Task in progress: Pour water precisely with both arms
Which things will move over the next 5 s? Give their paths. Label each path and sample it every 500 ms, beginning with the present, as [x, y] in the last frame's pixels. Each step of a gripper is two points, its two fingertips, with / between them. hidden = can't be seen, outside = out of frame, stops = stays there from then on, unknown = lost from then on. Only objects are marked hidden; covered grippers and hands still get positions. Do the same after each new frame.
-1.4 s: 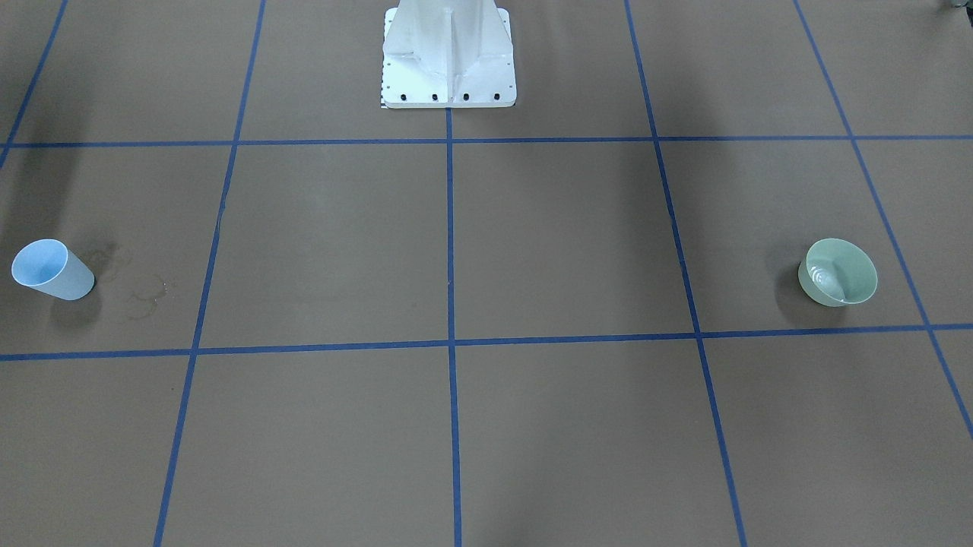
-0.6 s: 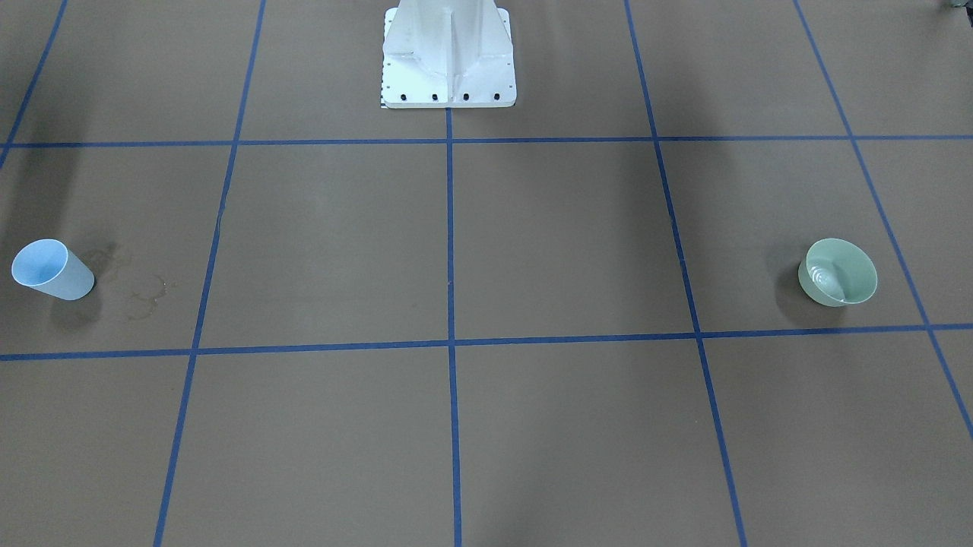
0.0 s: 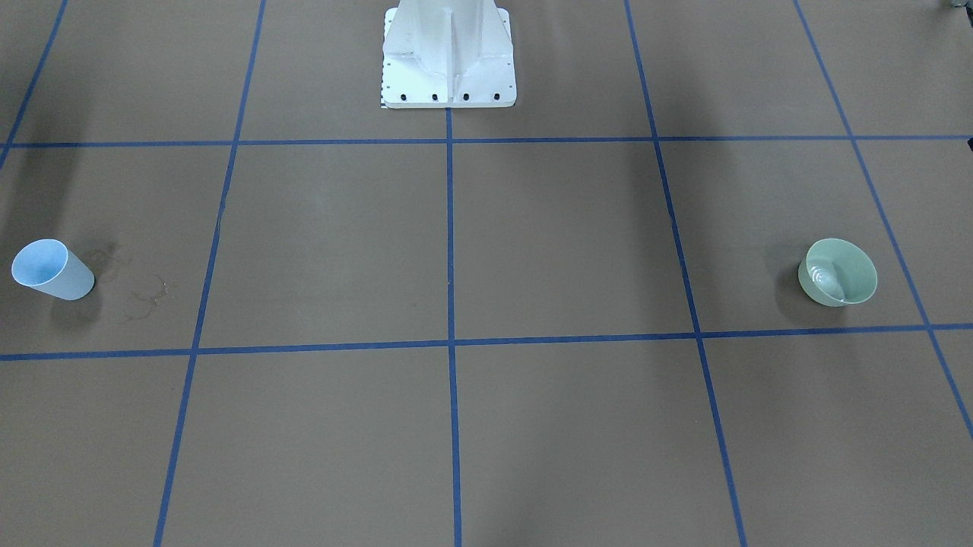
pale green bowl: [838, 272] [838, 272] [838, 272] [835, 272] [830, 272] [825, 272] [732, 264] [605, 253] [500, 245] [463, 248] [455, 255]
robot's left gripper: outside [971, 217]/[921, 206] [956, 243]/[905, 239] [911, 261]/[861, 256] [890, 268]/[843, 264] [865, 276]/[846, 275] [821, 283]/[819, 283] [657, 257]/[655, 257] [523, 236]/[522, 236] [489, 251]/[487, 251] [488, 255]/[486, 255]

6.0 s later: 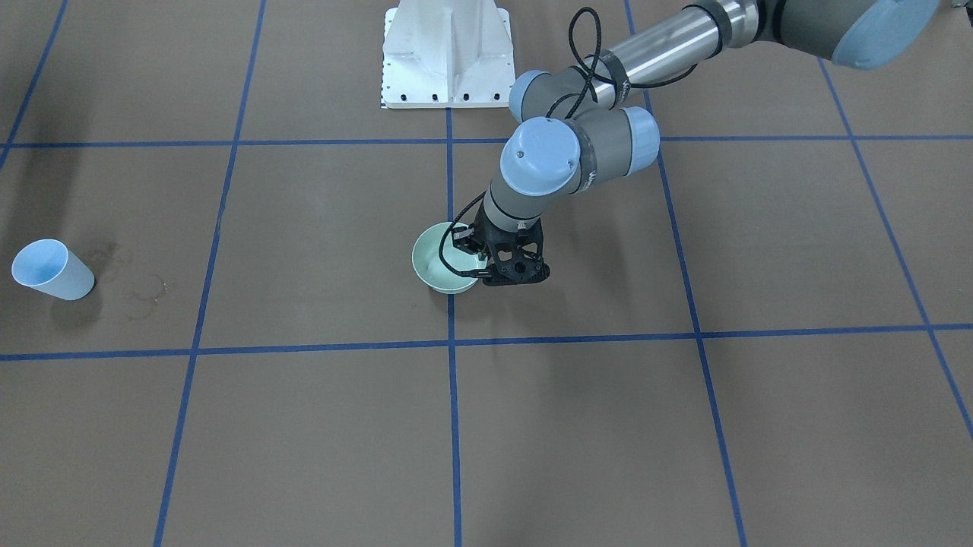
robot's left gripper: [482, 257]/[481, 257] [493, 256]/[470, 257] [503, 244]/[455, 245] [519, 239]/[470, 240] [525, 242]/[477, 244] [526, 242]/[478, 244] stops
robot's right gripper: outside outside outside outside outside [37, 208]/outside [59, 232]/[4, 265] [77, 239]/[23, 270] [82, 246]/[27, 277] [80, 253]/[24, 283] [85, 254]/[29, 284]

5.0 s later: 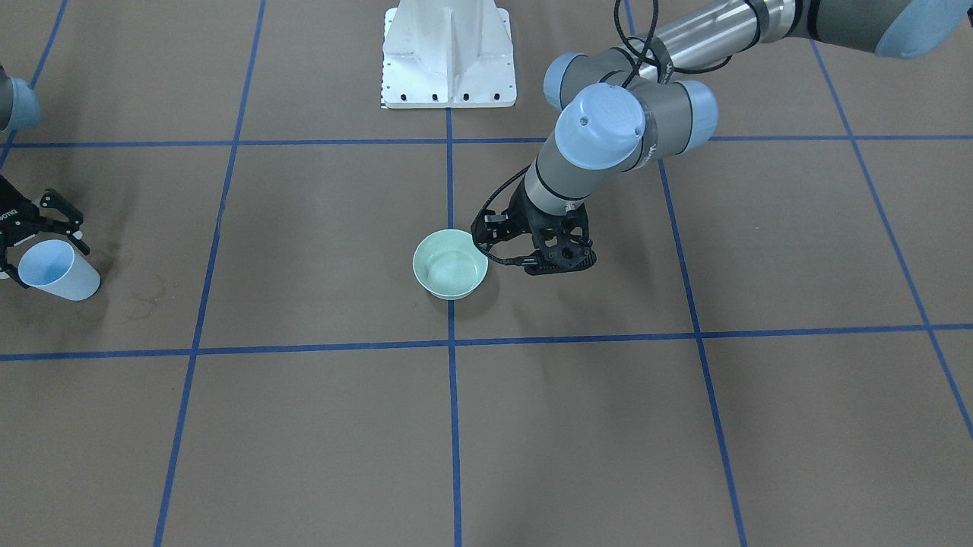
light blue cup: [59, 269] [59, 269] [60, 270] [61, 271] [83, 273] [116, 274] [185, 266] [301, 246] [359, 229] [386, 222] [390, 229]
robot's left gripper: [533, 244]/[486, 247] [533, 244]/[486, 247] [533, 244]/[485, 247] [533, 244]/[485, 247] [532, 243]/[485, 246] [542, 244]/[495, 247] [609, 246]/[563, 246] [680, 247]/[634, 246] [710, 245]/[664, 243] [719, 246]/[674, 244] [724, 245]/[678, 244]
robot's right gripper: [85, 254]/[29, 284] [87, 257]/[35, 286] [90, 262]/[37, 291] [89, 263]/[37, 292] [94, 269]/[54, 293] [133, 271]/[92, 296] [234, 268]/[194, 293] [334, 243]/[296, 265] [377, 224]/[341, 241] [410, 220]/[380, 239] [413, 227]/[390, 248]

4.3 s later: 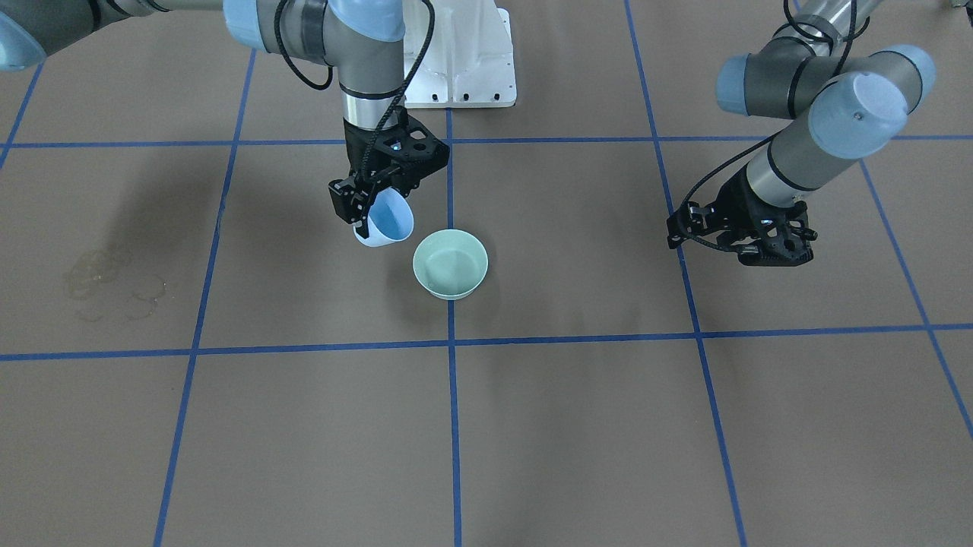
light blue cup: [385, 219] [389, 226] [393, 233] [397, 240] [396, 241] [396, 242] [395, 243] [395, 244] [408, 249] [347, 249] [203, 245]
robot's left gripper: [717, 245]/[671, 244] [721, 246]/[676, 245] [728, 242]/[682, 241] [730, 239]/[685, 238] stops
robot's right gripper: [395, 216]/[363, 234] [415, 225]/[389, 245] [405, 230]/[387, 251] [401, 230]/[395, 254] [391, 235]/[395, 258] [389, 238]/[404, 261] [380, 240]/[403, 264] [385, 240]/[410, 264] [402, 247]/[414, 268] [316, 244]/[286, 264] [157, 240]/[106, 257]

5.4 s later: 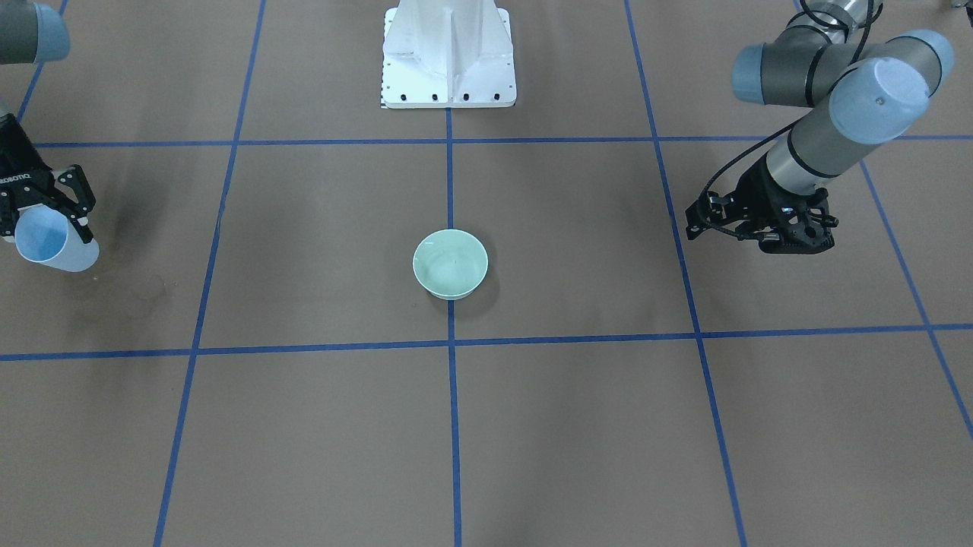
pale green bowl: [450, 264] [450, 264] [450, 264] [450, 264] [450, 264] [450, 264] [450, 264] [450, 264] [450, 264] [459, 262] [537, 243]
robot's left gripper: [736, 237]/[690, 235] [735, 236]/[690, 235] [735, 236]/[690, 235] [735, 235]/[690, 233] [736, 233]/[690, 232] [735, 231]/[689, 230] [706, 231]/[661, 231] [601, 230]/[555, 234] [523, 243]/[477, 248] [500, 252]/[458, 257] [480, 259]/[479, 260]
robot's right gripper: [87, 241]/[37, 254] [55, 256]/[8, 264] [93, 251]/[50, 259] [87, 248]/[43, 255] [93, 247]/[50, 254] [93, 246]/[48, 253] [96, 239]/[37, 248] [93, 236]/[34, 246] [57, 238]/outside [22, 237]/outside outside

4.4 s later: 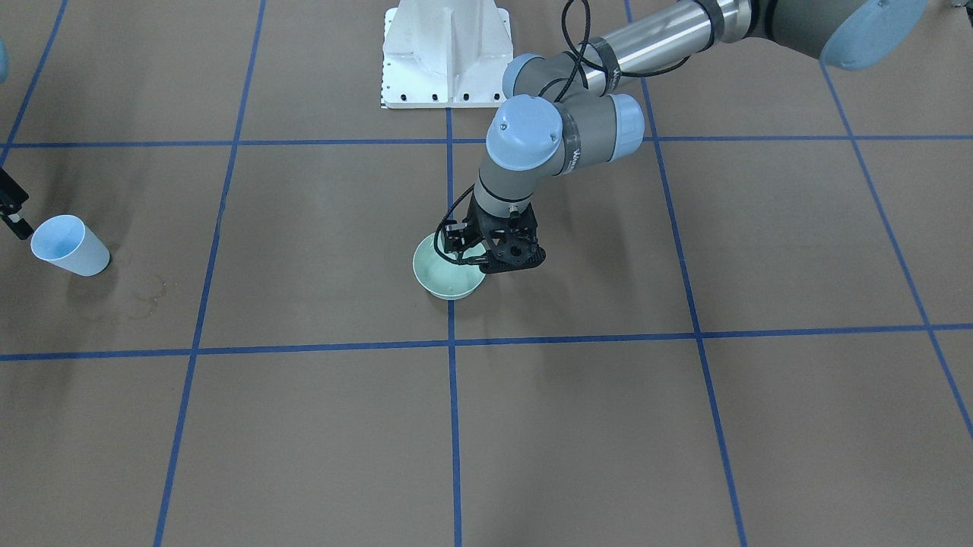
pale green bowl: [450, 264] [528, 245] [606, 226] [716, 218] [792, 216] [801, 221] [809, 226] stops
robot's left gripper: [501, 251]/[458, 256] [479, 259]/[476, 259] [593, 238]/[592, 238] [775, 214]/[774, 214] [829, 222]/[828, 222] [866, 228]/[850, 225] [947, 222]/[892, 211] outside/[949, 193] outside stops
robot's right gripper: [27, 237]/outside outside outside outside outside outside outside outside outside outside outside

